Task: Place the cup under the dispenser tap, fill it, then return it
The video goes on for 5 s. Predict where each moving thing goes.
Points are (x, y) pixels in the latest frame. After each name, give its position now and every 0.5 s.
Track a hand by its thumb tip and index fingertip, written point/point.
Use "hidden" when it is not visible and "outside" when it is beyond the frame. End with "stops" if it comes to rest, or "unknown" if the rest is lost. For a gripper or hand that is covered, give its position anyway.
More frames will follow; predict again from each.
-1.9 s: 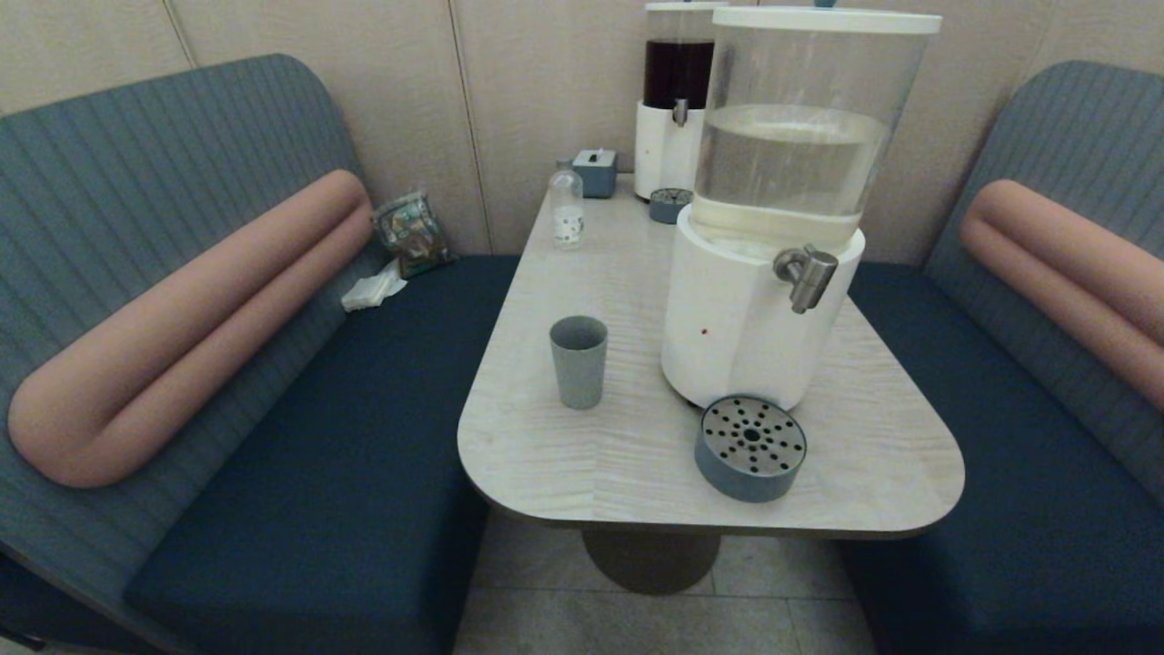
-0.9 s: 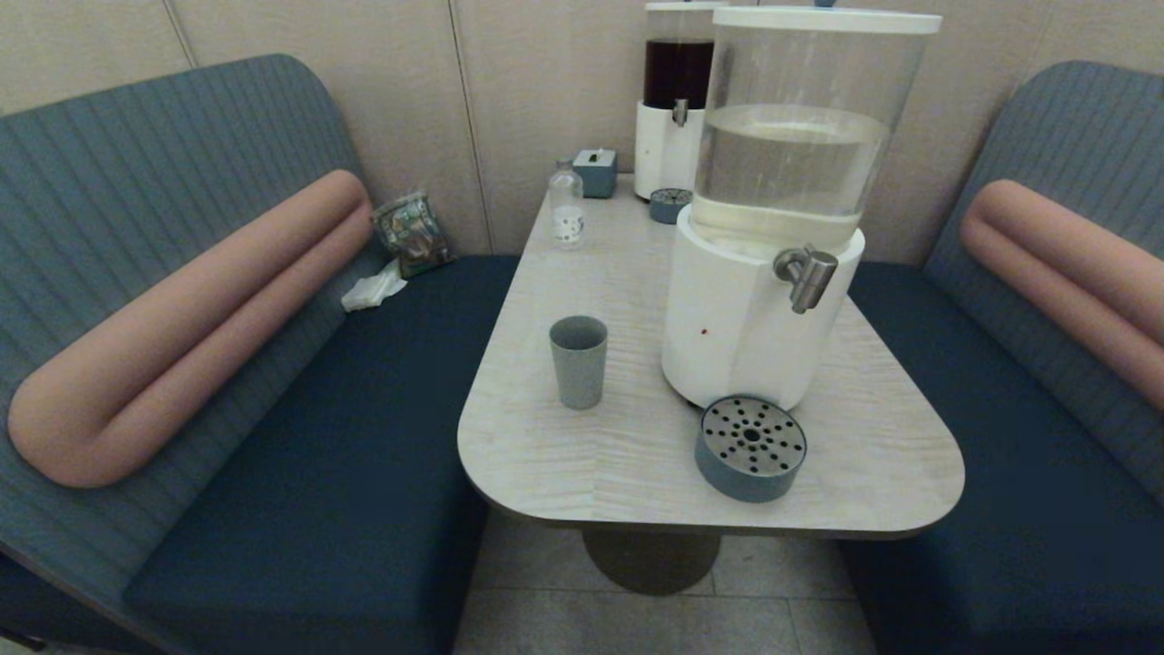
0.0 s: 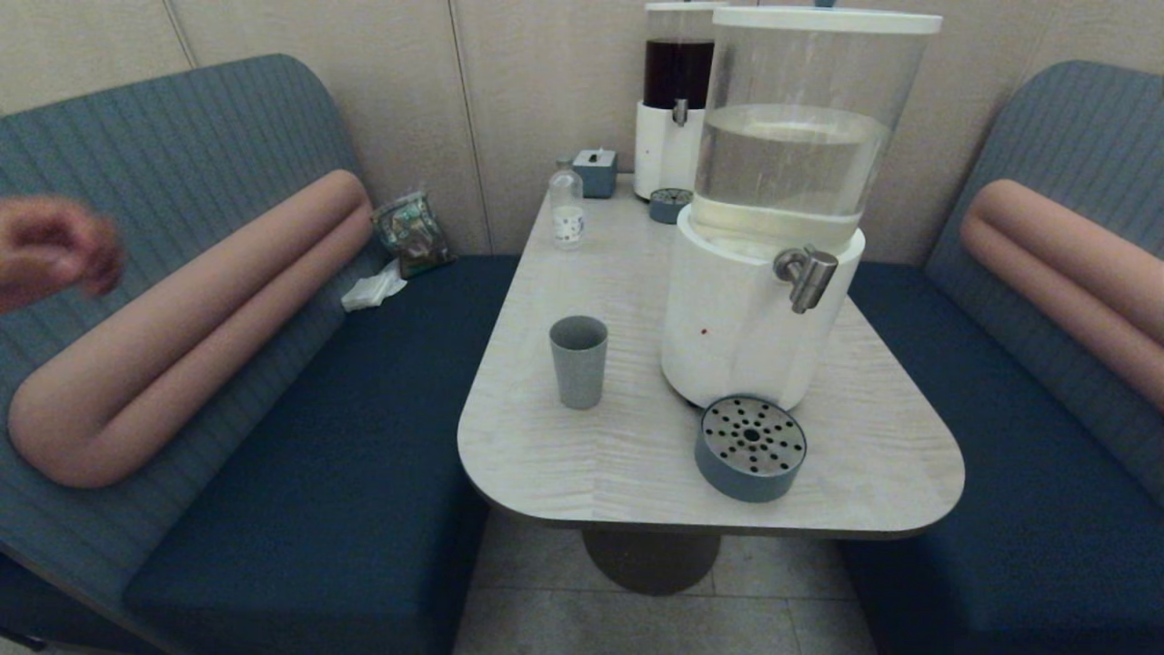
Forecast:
human hand: (78, 266)/(98, 286) (541, 295)/(569, 233) (557, 355)/(593, 300) outside outside outside outside outside outside outside outside

